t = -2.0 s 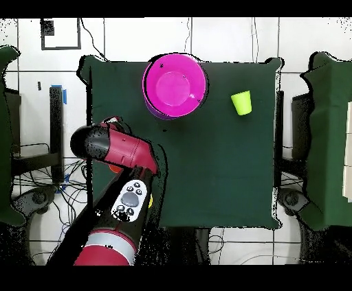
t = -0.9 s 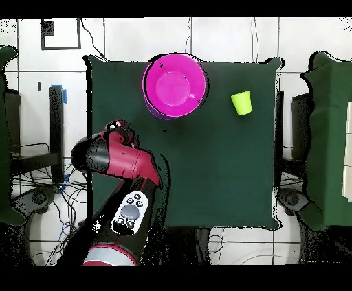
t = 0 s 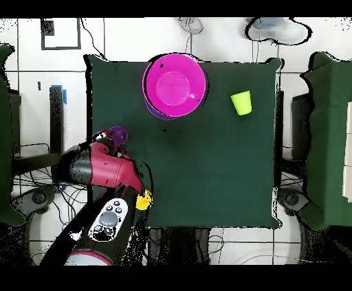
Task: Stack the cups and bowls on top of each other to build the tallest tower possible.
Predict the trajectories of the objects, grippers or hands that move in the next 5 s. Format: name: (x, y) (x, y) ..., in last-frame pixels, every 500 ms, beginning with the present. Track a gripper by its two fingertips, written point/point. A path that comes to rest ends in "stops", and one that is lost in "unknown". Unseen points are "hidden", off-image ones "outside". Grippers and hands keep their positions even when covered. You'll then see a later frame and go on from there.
purple cup: (118, 136) (118, 136) (118, 136) (118, 136) (115, 142) (115, 144) (119, 140) (122, 139) (122, 139) (110, 140) (101, 138)
red cup: (119, 163) (119, 163) (119, 163) (119, 163) (116, 166) (121, 176) hidden hidden hidden (131, 180) (131, 180)
gripper: (115, 133)/(122, 142) (114, 137)/(121, 145) (120, 138)/(127, 147) (117, 141)/(123, 150) (109, 144)/(115, 153) (112, 147)/(118, 155) (119, 143)/(124, 152) (130, 145)/(130, 145) (130, 145)/(130, 145) (119, 147)/(119, 147) (109, 143)/(109, 143)

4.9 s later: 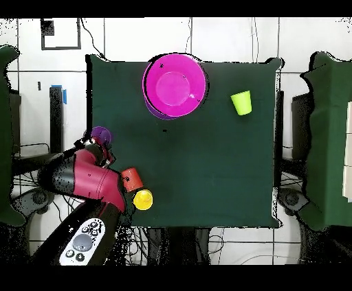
purple cup: (101, 137) (98, 141) (99, 143) (115, 132) (130, 126) (138, 125) (140, 122) (141, 118) (143, 114) (146, 113) (148, 112)
gripper: (110, 143)/(110, 143) (106, 148)/(106, 148) (107, 151)/(107, 151) (120, 140)/(120, 140) (140, 135)/(140, 135) (147, 134)/(147, 134) (150, 132)/(150, 132) (150, 126)/(150, 126) (152, 122)/(152, 122) (154, 121)/(154, 121) (156, 120)/(156, 120)

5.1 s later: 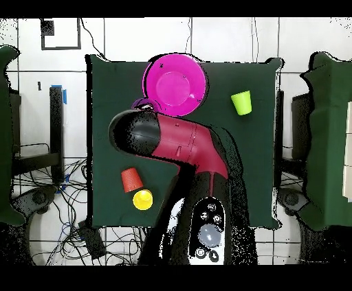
purple cup: (148, 112) (149, 111) (154, 105) (163, 96) (163, 90) (166, 88) (168, 88) (169, 86) (169, 87) (171, 90) (172, 92)
gripper: (156, 119)/(156, 119) (156, 119)/(156, 119) (164, 111)/(164, 111) (170, 103)/(170, 103) (170, 96)/(170, 96) (174, 92)/(174, 92) (177, 93)/(177, 93) (177, 92)/(177, 92) (176, 91)/(176, 91) (178, 95)/(178, 95) (178, 100)/(178, 100)

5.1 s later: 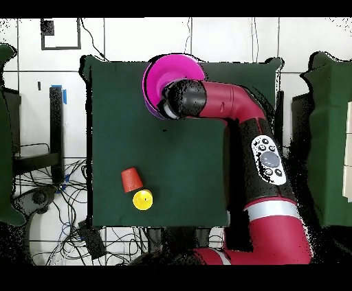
gripper: (178, 99)/(178, 99) (177, 92)/(177, 92) (177, 88)/(179, 90) (174, 84)/(183, 93) (175, 84)/(183, 93) (176, 84)/(184, 93) (177, 81)/(187, 91) (179, 78)/(189, 88) (173, 71)/(184, 81) (156, 80)/(168, 90) (144, 95)/(156, 104)

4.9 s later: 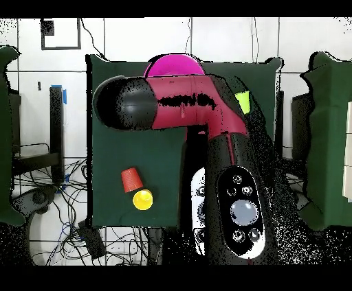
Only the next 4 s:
gripper: (145, 93)/(157, 102) (142, 105)/(154, 113) (144, 110)/(155, 118) (148, 117)/(158, 124) (149, 126)/(159, 134) (145, 132)/(155, 139) (143, 142)/(152, 149) (142, 155)/(150, 163) (136, 162)/(144, 170)

